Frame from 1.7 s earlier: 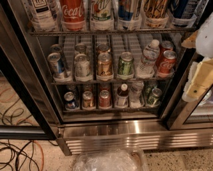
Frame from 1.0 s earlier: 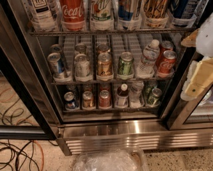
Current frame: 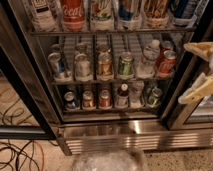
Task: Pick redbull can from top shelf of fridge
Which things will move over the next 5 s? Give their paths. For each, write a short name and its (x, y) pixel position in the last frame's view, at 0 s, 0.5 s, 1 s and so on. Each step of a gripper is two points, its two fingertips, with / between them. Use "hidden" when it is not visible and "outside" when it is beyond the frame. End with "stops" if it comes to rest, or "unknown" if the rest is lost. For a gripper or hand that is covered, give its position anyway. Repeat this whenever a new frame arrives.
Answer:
robot gripper: (179, 101)/(184, 46) (178, 100)/(182, 43) (174, 96)/(182, 39) (167, 80)/(184, 30) (161, 73)/(183, 26) (156, 72)/(181, 24) (151, 71)/(179, 23) (133, 69)/(170, 22) (124, 68)/(165, 24) (117, 67)/(161, 26) (117, 66)/(161, 26)

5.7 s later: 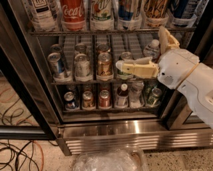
robot gripper: (116, 65)/(161, 27) (118, 57)/(162, 22) (119, 53)/(162, 17) (117, 48)/(158, 12) (111, 46)/(149, 9) (111, 48)/(152, 12) (113, 42)/(146, 14) (118, 34)/(136, 18) (118, 34)/(136, 18) (119, 33)/(139, 17) (120, 32)/(142, 15)

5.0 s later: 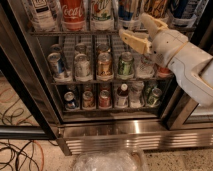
robot gripper: (120, 32)/(142, 15) (120, 26)/(143, 9) (119, 21)/(142, 6) (118, 17)/(142, 4) (117, 14)/(142, 2) (117, 14)/(142, 2) (119, 13)/(139, 3) (120, 12)/(139, 3) (119, 12)/(138, 3) (119, 11)/(139, 3) (119, 8)/(139, 1)

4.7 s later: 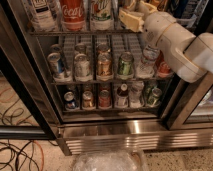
blue and silver Red Bull can: (128, 9) (129, 6) (132, 1) (134, 4) (137, 7) (138, 9) (137, 11) (134, 18) (131, 23) (130, 32) (129, 41)
robot gripper: (119, 11)/(139, 2) (119, 7)/(139, 1) (121, 3)/(142, 0) (122, 5)/(144, 0) (124, 7)/(147, 0) (125, 9)/(147, 1) (123, 13)/(146, 4) (118, 23)/(142, 12) (115, 31)/(139, 18) (114, 40)/(139, 26) (112, 48)/(138, 34)

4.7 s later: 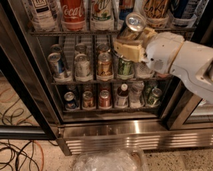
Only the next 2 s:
blue and silver Red Bull can: (129, 35) (129, 43) (125, 47) (120, 49) (115, 51)
robot gripper: (114, 43)/(138, 29) (112, 51)/(137, 37) (108, 55)/(134, 40) (103, 58)/(130, 42) (99, 61)/(125, 43)

